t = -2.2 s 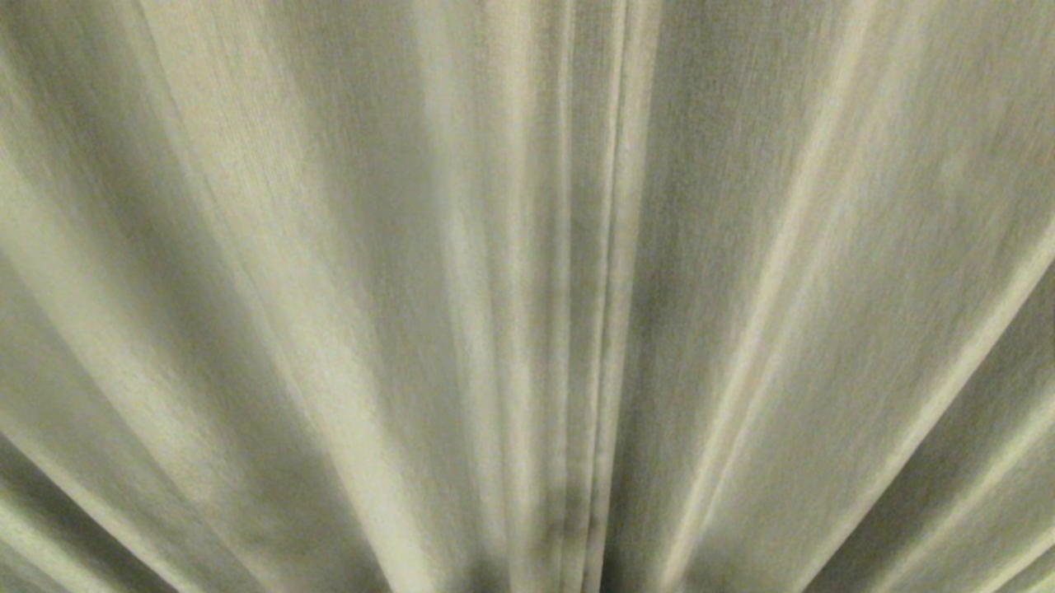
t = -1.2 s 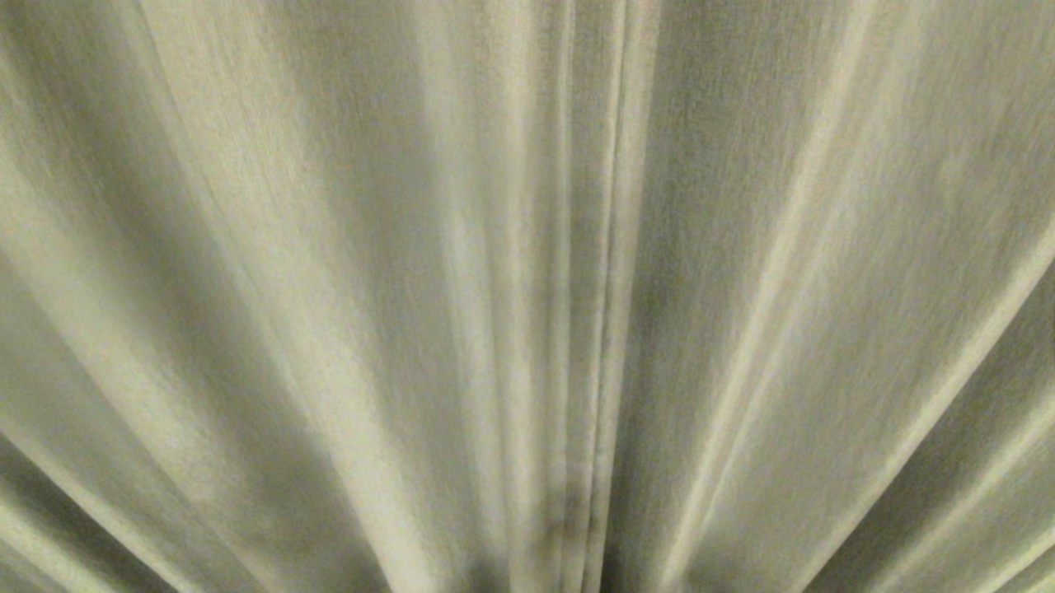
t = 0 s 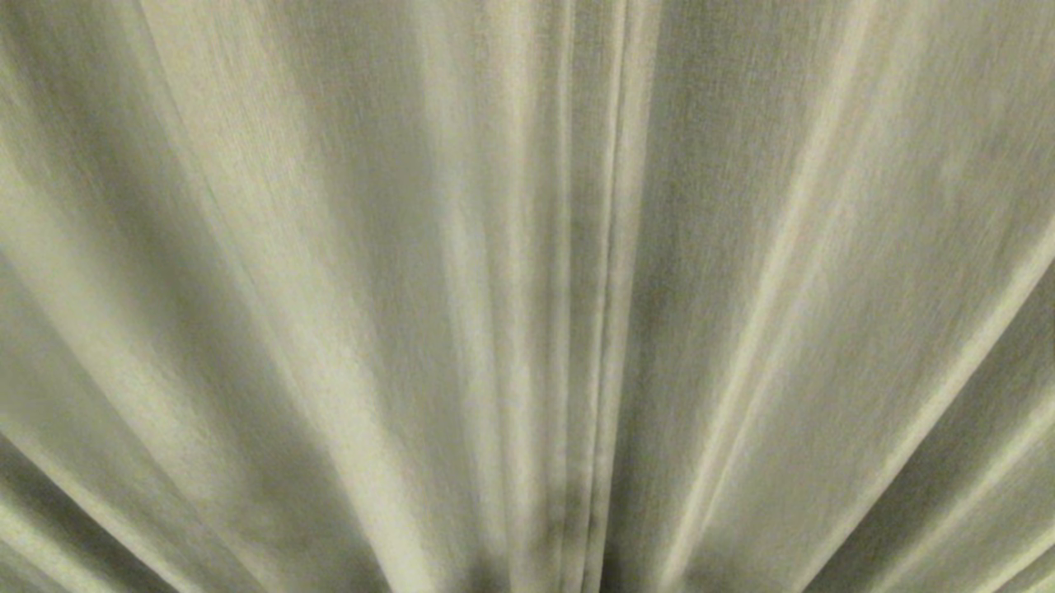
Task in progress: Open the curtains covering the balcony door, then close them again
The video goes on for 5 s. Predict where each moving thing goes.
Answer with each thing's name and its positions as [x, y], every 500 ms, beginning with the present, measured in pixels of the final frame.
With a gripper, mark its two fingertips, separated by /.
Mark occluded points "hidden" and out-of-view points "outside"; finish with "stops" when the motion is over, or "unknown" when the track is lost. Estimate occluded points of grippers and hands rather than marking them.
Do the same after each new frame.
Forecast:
robot's left gripper: outside outside outside outside/[7, 92] outside/[21, 73] outside/[83, 66] [15, 52]/[158, 56] [77, 39]/[203, 42] [114, 29]/[175, 31] [117, 3]/[123, 3] outside

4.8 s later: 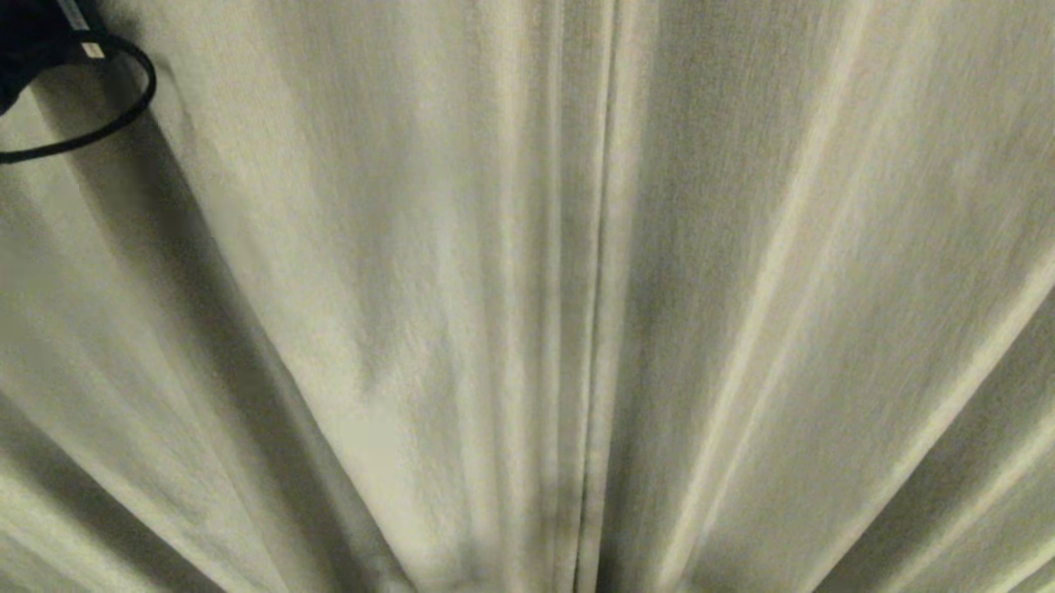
heavy beige curtain: [295, 296] [290, 295] [262, 296] [235, 299] [207, 305] [190, 314] [181, 322] [155, 344] [123, 391] [109, 405] [107, 420]
heavy beige curtain: [824, 296] [819, 296] [795, 296] [785, 296] [791, 298] [815, 302] [859, 316] [906, 341] [941, 393] [954, 417] [962, 447]
sheer white curtain: hidden hidden [264, 296] [264, 296] [268, 296] [278, 296] [283, 296] [287, 296] [283, 296] stops

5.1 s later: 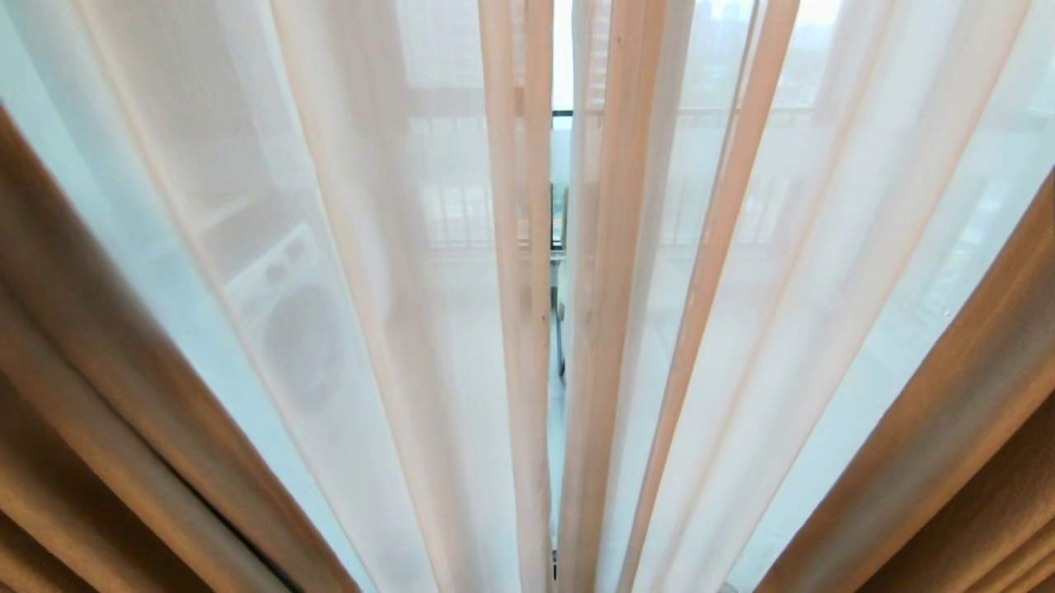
heavy beige curtain: [107, 422] [86, 482] [63, 523] [54, 541] [48, 552] [45, 554] [34, 561] [21, 571] [13, 578] stops
heavy beige curtain: [963, 451] [978, 493] [994, 526] [1003, 540] [1010, 549] [1018, 557] [1028, 568] [1038, 579] stops
robot's left gripper: outside outside outside [135, 365]/[137, 365] [138, 483]/[142, 483] [120, 591]/[123, 591] outside outside stops

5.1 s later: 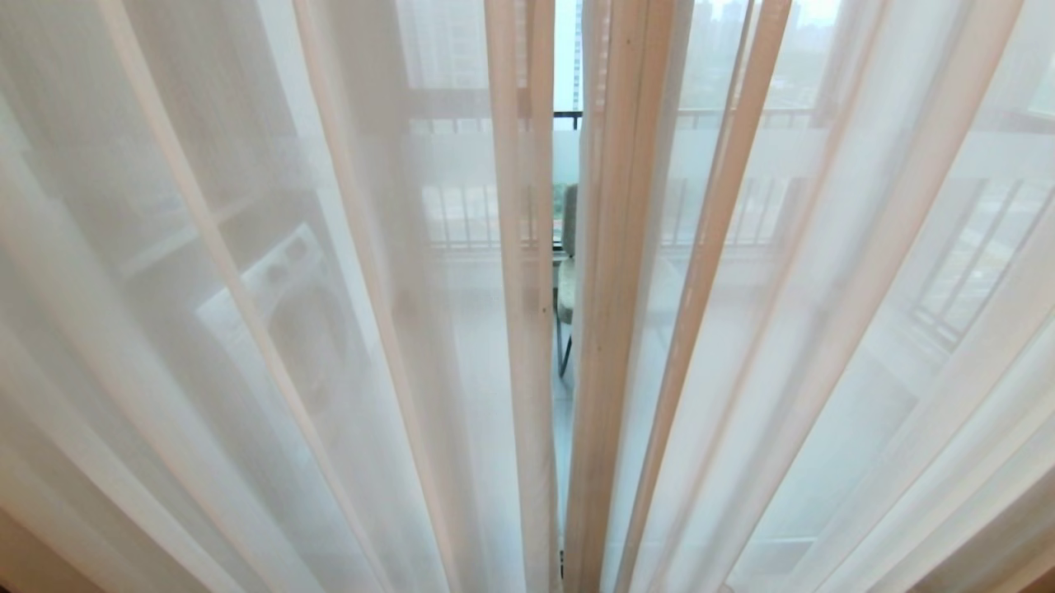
robot's left gripper: outside outside outside outside outside outside [134, 233]/[135, 234] [319, 148]/[342, 151] [372, 85]/[441, 79] [409, 44]/[514, 48] [432, 30]/[542, 46]

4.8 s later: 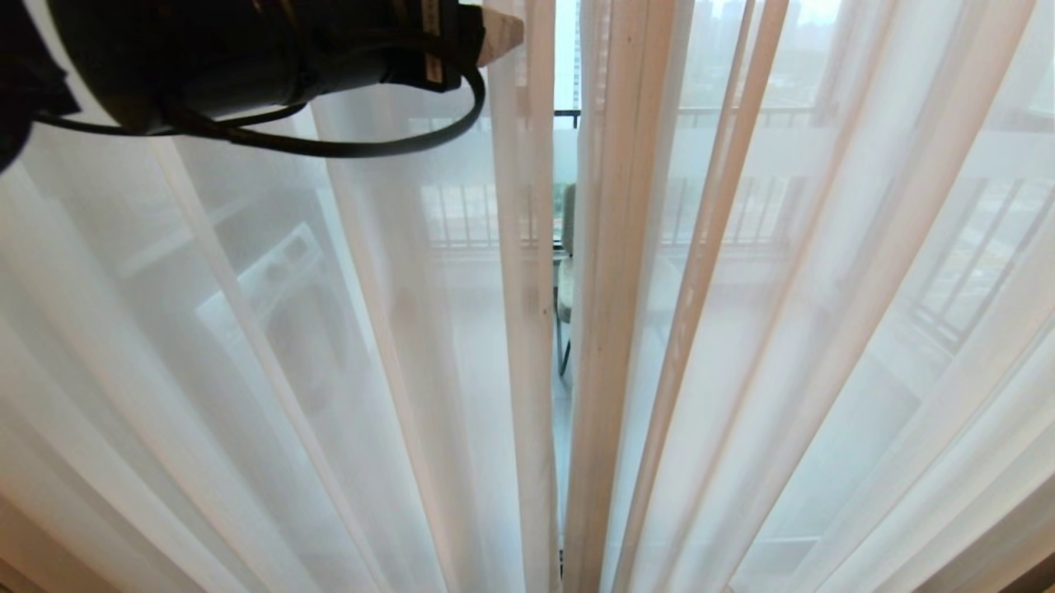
sheer white curtain: [277, 296] [281, 296] [277, 296] [271, 297] [235, 304] [214, 308] [193, 314] [181, 317] [179, 319] stops
robot's left gripper: [421, 27]/[532, 40] [438, 3]/[550, 14] [468, 16]/[540, 24] outside outside outside outside [156, 6]/[160, 6] [160, 25]/[163, 25] [137, 21]/[140, 21] [145, 24]/[148, 24]

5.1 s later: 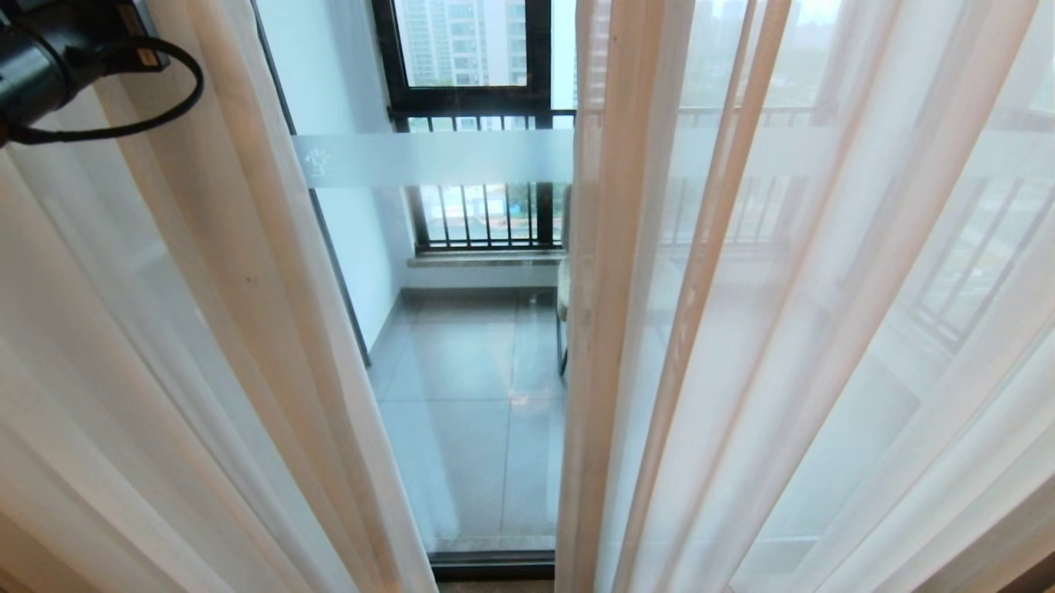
heavy beige curtain: [11, 580] [12, 580] [13, 578] [19, 573] [27, 567] [40, 558] [45, 553] [45, 553] [45, 553] [41, 557] [32, 564]
sheer white curtain: [171, 323] [169, 323] [178, 326] [167, 327] [155, 328] [143, 333] [135, 339] [126, 355] [116, 377] [105, 403] [95, 433]
sheer white curtain: [814, 296] [817, 297] [851, 308] [889, 324] [926, 342] [953, 375] [963, 394] stops
robot's left gripper: [145, 24]/[148, 24] [135, 19]/[138, 19] [122, 10]/[126, 10] [94, 12]/[97, 12] [54, 13]/[57, 13] [29, 18]/[33, 17] [11, 18]/[15, 18] outside outside outside outside

